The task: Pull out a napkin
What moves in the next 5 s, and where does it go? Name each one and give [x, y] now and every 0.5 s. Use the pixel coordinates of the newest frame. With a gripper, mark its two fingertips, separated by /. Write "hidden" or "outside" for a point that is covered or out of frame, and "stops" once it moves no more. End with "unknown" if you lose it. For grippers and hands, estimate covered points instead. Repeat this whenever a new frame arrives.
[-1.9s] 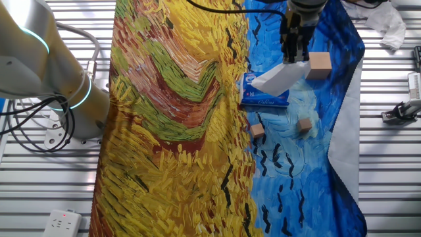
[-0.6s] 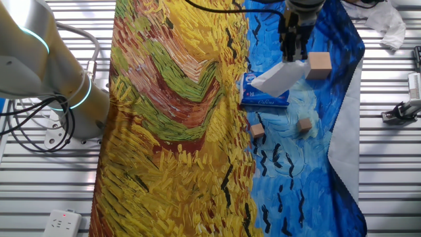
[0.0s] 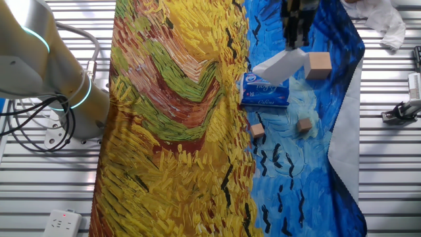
white napkin: [281, 67] [288, 61] [285, 64] [284, 64] [284, 64] [285, 64] [284, 64] [283, 64] [282, 64] [287, 62] [288, 63]

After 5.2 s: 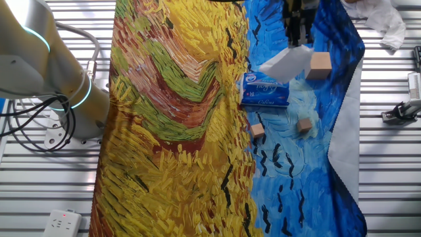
white napkin: [287, 63] [279, 61] [279, 58] [288, 50] [294, 43] [299, 39] [303, 34] [307, 31] [310, 27] [312, 21] [315, 17]
gripper: [291, 46]/[291, 46] [285, 45]/[285, 45] [283, 43]/[283, 43] [290, 32]/[290, 32] [295, 29]/[295, 29] [301, 24]/[301, 24] [308, 16]/[308, 16] [312, 11]/[312, 11] [317, 8]/[317, 8] [323, 0]/[323, 0] outside

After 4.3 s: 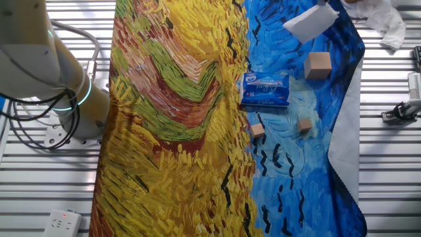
white napkin: [311, 22] [314, 18] [317, 14] [318, 13] [318, 15] [316, 18] [308, 26] [299, 35] stops
gripper: [321, 3]/[321, 3] outside stops

